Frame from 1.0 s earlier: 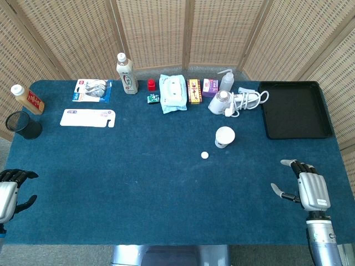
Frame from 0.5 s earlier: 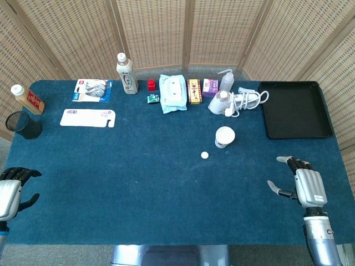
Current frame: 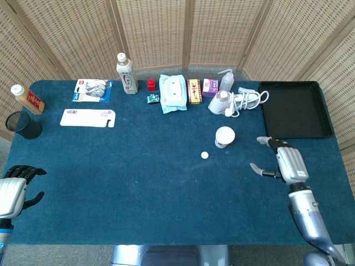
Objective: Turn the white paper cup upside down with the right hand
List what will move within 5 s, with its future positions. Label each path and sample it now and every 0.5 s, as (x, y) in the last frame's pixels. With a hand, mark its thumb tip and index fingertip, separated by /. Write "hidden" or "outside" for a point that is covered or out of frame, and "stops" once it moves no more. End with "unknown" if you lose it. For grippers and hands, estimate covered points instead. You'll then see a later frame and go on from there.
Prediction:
white paper cup: (225, 137) (225, 137) (225, 137) (225, 137) (225, 137) (224, 137) (223, 138) (218, 138) (210, 137) (214, 141) (219, 141)
right hand: (250, 163)/(257, 139) (235, 148)/(242, 121) (227, 143)/(231, 115) (217, 145)/(223, 119) (216, 147)/(220, 123) (219, 147)/(223, 124) (219, 145)/(223, 124) (215, 143)/(220, 125) (205, 140)/(215, 126) (210, 146)/(217, 128) (212, 149)/(217, 131)

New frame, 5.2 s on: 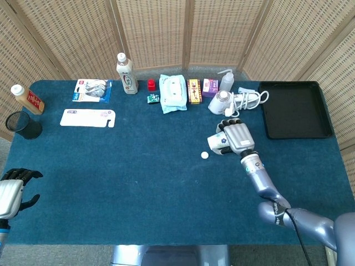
white paper cup: (221, 141) (221, 141) (221, 141) (220, 141) (217, 142) (204, 146) (200, 150) (200, 150) (204, 151) (209, 152) (209, 152)
right hand: (212, 150)/(216, 132) (209, 150)/(211, 132) (212, 150)/(210, 131) (213, 150)/(209, 132) (211, 149)/(208, 132) (202, 153)/(202, 137) (198, 154)/(198, 140) (198, 154)/(198, 140) (199, 154)/(200, 137) (202, 154)/(203, 133) (210, 150)/(211, 126)

